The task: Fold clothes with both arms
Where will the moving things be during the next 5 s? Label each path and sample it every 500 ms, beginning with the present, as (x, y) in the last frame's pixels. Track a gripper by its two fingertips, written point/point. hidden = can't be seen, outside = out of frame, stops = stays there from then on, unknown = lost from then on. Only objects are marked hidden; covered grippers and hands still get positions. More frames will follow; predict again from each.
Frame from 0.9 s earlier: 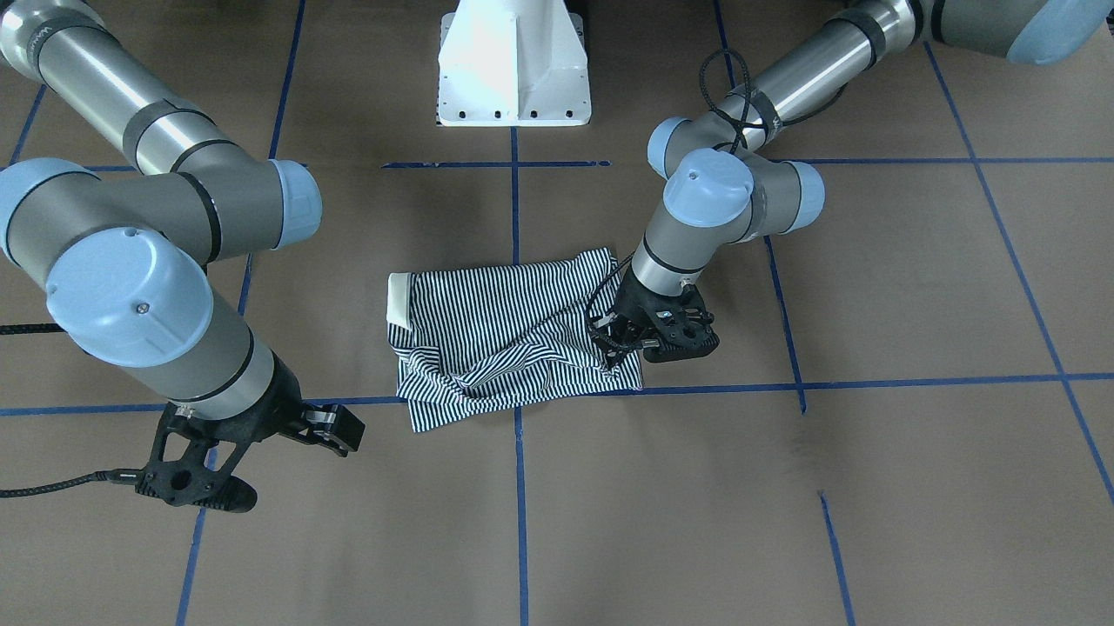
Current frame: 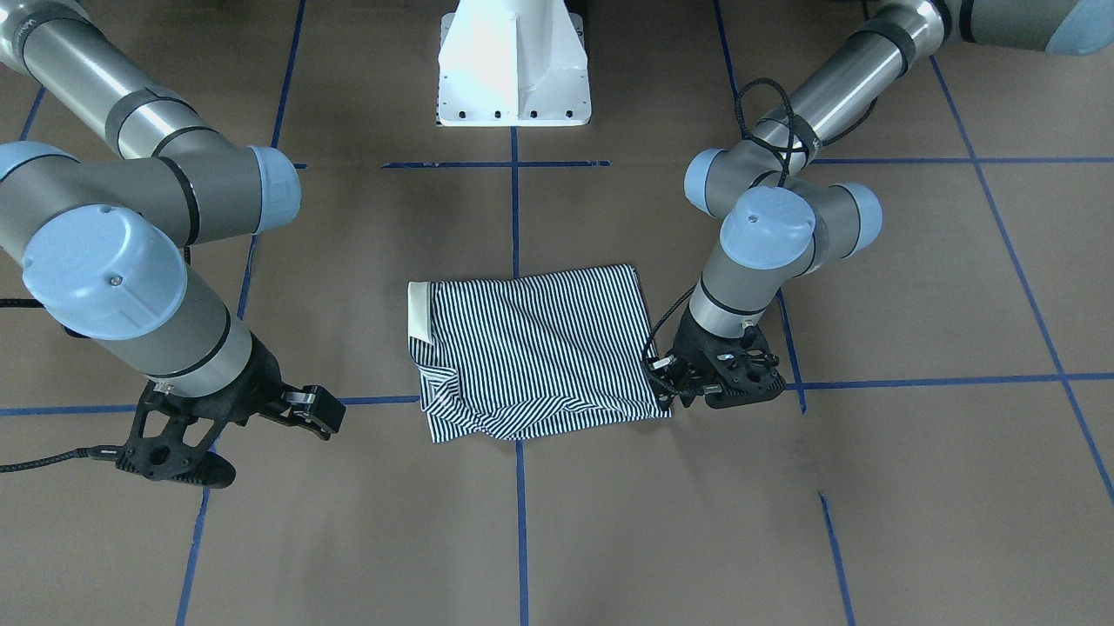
robot's left gripper: (678, 405)/(663, 407) (735, 416)/(675, 422) (821, 437)/(755, 439) (842, 441)/(776, 442) (842, 440)/(775, 441) (861, 433)/(794, 432) (1062, 415)/(981, 398) outside outside outside outside
robot's right gripper: (327, 432)/(251, 419) (390, 408)/(315, 403) (467, 386)/(399, 388) (470, 399)/(405, 406) (406, 447)/(337, 460) (307, 499)/(223, 520) (28, 501)/outside outside outside outside outside

